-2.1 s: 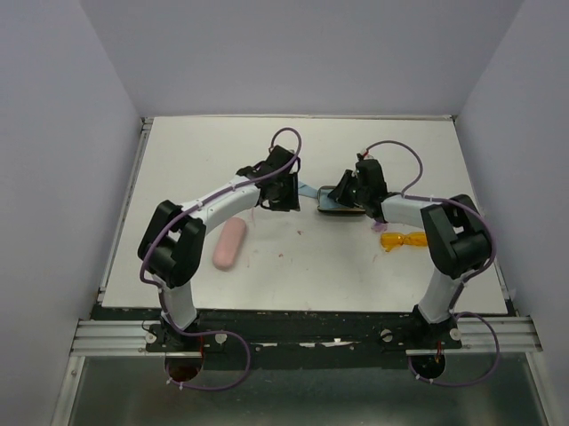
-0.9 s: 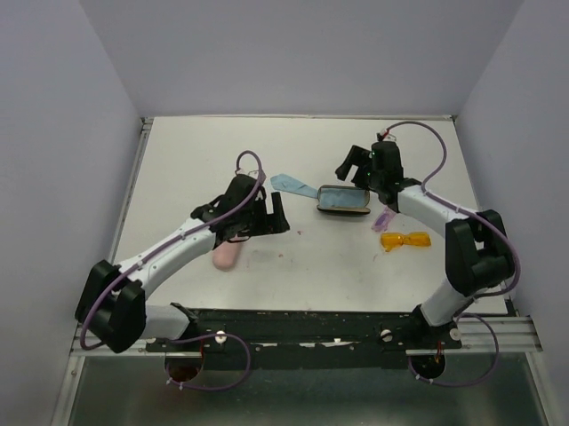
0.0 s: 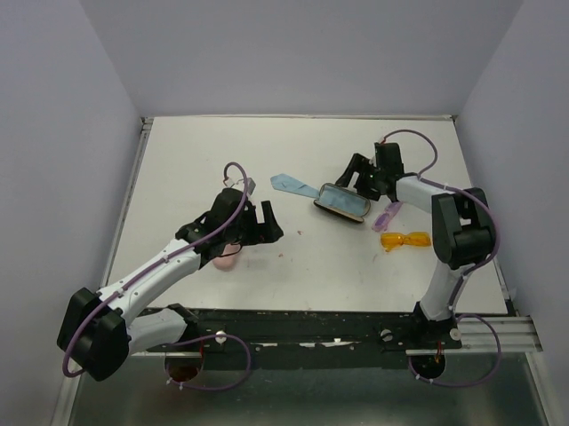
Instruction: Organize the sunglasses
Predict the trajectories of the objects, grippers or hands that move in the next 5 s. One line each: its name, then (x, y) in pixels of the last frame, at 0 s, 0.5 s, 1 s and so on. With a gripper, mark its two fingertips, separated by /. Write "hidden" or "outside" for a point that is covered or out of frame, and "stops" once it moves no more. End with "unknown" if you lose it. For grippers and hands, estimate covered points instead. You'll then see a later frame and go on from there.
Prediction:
robot's left gripper: (257, 235)/(282, 232) (259, 235)/(284, 232) (262, 236)/(287, 233) (262, 235)/(287, 233) (261, 235)/(286, 232) (261, 234)/(286, 233) (252, 226)/(278, 223) (254, 222)/(281, 218) (253, 227)/(281, 223) (264, 221)/(291, 218) (266, 220)/(293, 218)
robot's right gripper: (337, 184)/(356, 193) (338, 199)/(355, 210) (339, 203)/(355, 215) (369, 195)/(389, 212) (401, 221)/(416, 241) (399, 185)/(423, 197) (396, 141)/(412, 109) (402, 245)/(400, 219) (405, 249)/(405, 226) (407, 242)/(407, 231) (405, 245)/(404, 237)

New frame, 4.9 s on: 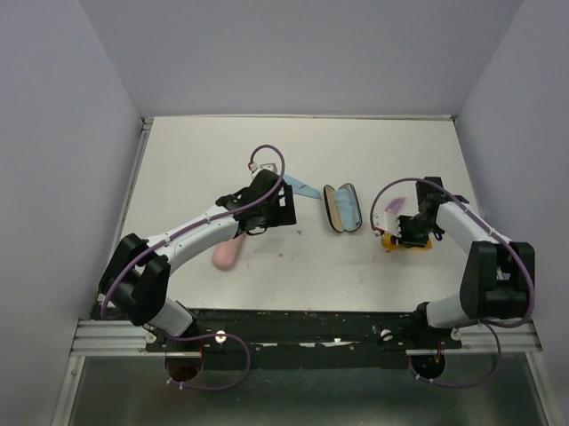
orange sunglasses: (406, 242) (387, 189) (375, 121) (352, 170) (345, 201) (348, 208) stops
robot's left gripper: (266, 221)/(293, 218) (258, 220)/(286, 215) (230, 203)/(258, 192) (252, 199)/(278, 192) (273, 208)/(298, 203) (280, 206)/(304, 202) (281, 206)/(305, 202) (282, 206)/(306, 203) (297, 207)/(320, 205) stops
robot's right gripper: (406, 245)/(405, 238) (392, 201)/(393, 193) (366, 115)/(373, 111) (349, 171)/(356, 172) (343, 199)/(351, 199) (344, 207)/(351, 207) (343, 205)/(350, 204) (348, 208)/(355, 206) (349, 209)/(357, 206) (344, 208)/(356, 205) (340, 204)/(354, 202)

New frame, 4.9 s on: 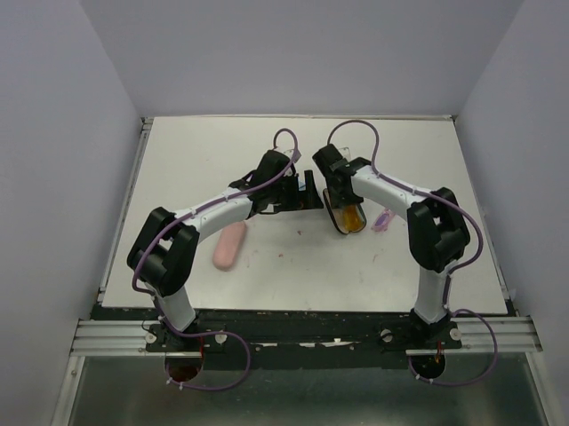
black glasses case: (344, 209) (344, 209) (343, 209) (342, 208) (336, 210) (333, 212) (334, 212) (332, 213) (330, 214) (328, 217) (327, 219)
orange sunglasses: (350, 209) (350, 209) (348, 209) (346, 209) (340, 212) (336, 215) (337, 215) hidden hidden hidden hidden
robot's left gripper: (299, 208)/(322, 206) (302, 214)/(324, 212) (309, 212)/(330, 210) (309, 213)/(330, 212) (304, 216)/(324, 214) (300, 213)/(317, 212) (314, 211)/(327, 210) (320, 216)/(332, 214) (318, 217)/(330, 217) (313, 220)/(329, 219) (301, 212)/(325, 211)
robot's right gripper: (341, 206)/(354, 203) (354, 199)/(364, 199) (356, 203)/(361, 203) (356, 207)/(356, 207) (348, 213)/(348, 213) (342, 216)/(342, 216) (341, 216)/(341, 216) (340, 214)/(340, 214) (343, 202)/(351, 204) (335, 201)/(344, 205) (328, 196)/(341, 201)

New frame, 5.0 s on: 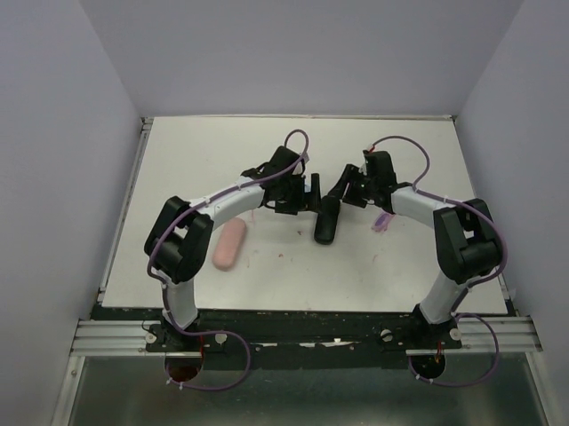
black glasses case: (327, 219) (327, 219) (327, 219) (328, 219) (329, 219) (331, 220) (342, 211) (362, 195) (375, 184) stops
robot's left gripper: (299, 213)/(323, 212) (300, 227)/(325, 230) (262, 242)/(288, 241) (248, 248)/(275, 245) (252, 247)/(278, 244) (255, 245)/(281, 243) (255, 244)/(282, 242) (245, 237)/(273, 232) (215, 228)/(242, 219) (219, 241)/(245, 235) (230, 241)/(247, 238)
robot's right gripper: (328, 195)/(341, 200) (320, 195)/(341, 202) (318, 202)/(344, 209) (321, 205)/(338, 208) (317, 206)/(342, 210) (315, 212)/(340, 213) (330, 216)/(348, 217) (364, 180)/(385, 189) (375, 156)/(400, 169) (374, 167)/(398, 180) (366, 172)/(389, 183)

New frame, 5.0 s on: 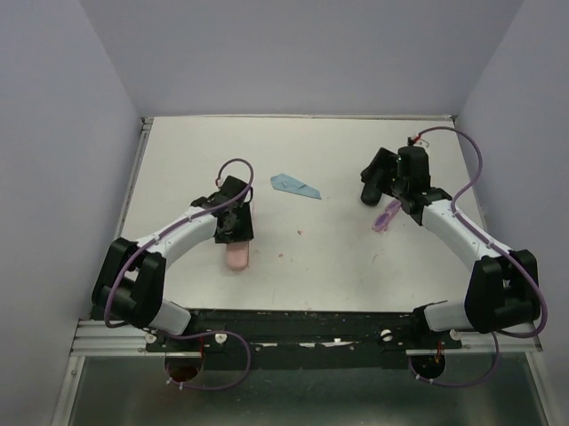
pink glasses case: (237, 244) (276, 234) (286, 241) (289, 243) (286, 245) (270, 238) (258, 224) (252, 212) stops
robot's left gripper: (232, 240)/(249, 238) (274, 226)/(288, 233) (287, 232)/(297, 243) (290, 234)/(298, 246) (288, 242)/(295, 256) (266, 226)/(277, 232) (257, 218)/(272, 217) (245, 208)/(261, 201) stops
robot's right gripper: (364, 173)/(387, 184) (321, 208)/(328, 201) (301, 236)/(297, 214) (295, 241)/(289, 227) (298, 251)/(289, 235) (298, 252)/(294, 248) (295, 217)/(293, 216) (272, 214)/(279, 209) (269, 217)/(279, 213) (262, 220)/(272, 216) (262, 218)/(272, 215)

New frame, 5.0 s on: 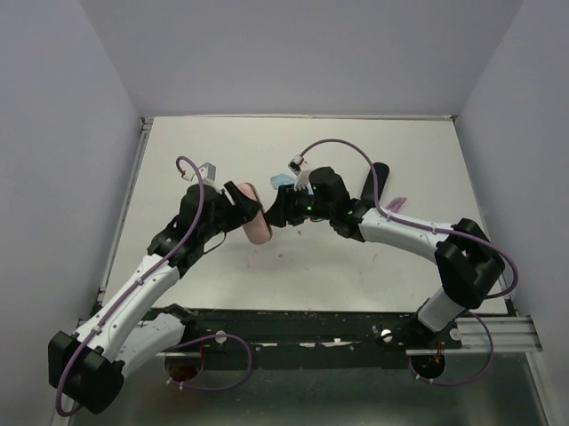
pink glasses case: (254, 214) (263, 217) (281, 209) (290, 205) (285, 226) (271, 230) (268, 228) (272, 230) stops
robot's left gripper: (245, 212)/(261, 204) (253, 214)/(268, 209) (238, 216)/(254, 210) (226, 224)/(252, 216) (244, 226)/(269, 219) (238, 231)/(263, 223) (229, 235)/(255, 226) (224, 243)/(249, 235) (223, 246)/(249, 237) (224, 241)/(249, 233) (230, 233)/(255, 224)
robot's right gripper: (263, 218)/(272, 215) (263, 220)/(264, 220) (285, 211)/(286, 211) (297, 206)/(298, 206) (293, 239)/(293, 239) (270, 235)/(273, 236) (278, 230)/(279, 230) (281, 228)/(281, 226) (276, 230)/(282, 212) (315, 153)/(342, 149) (349, 182)/(373, 189)

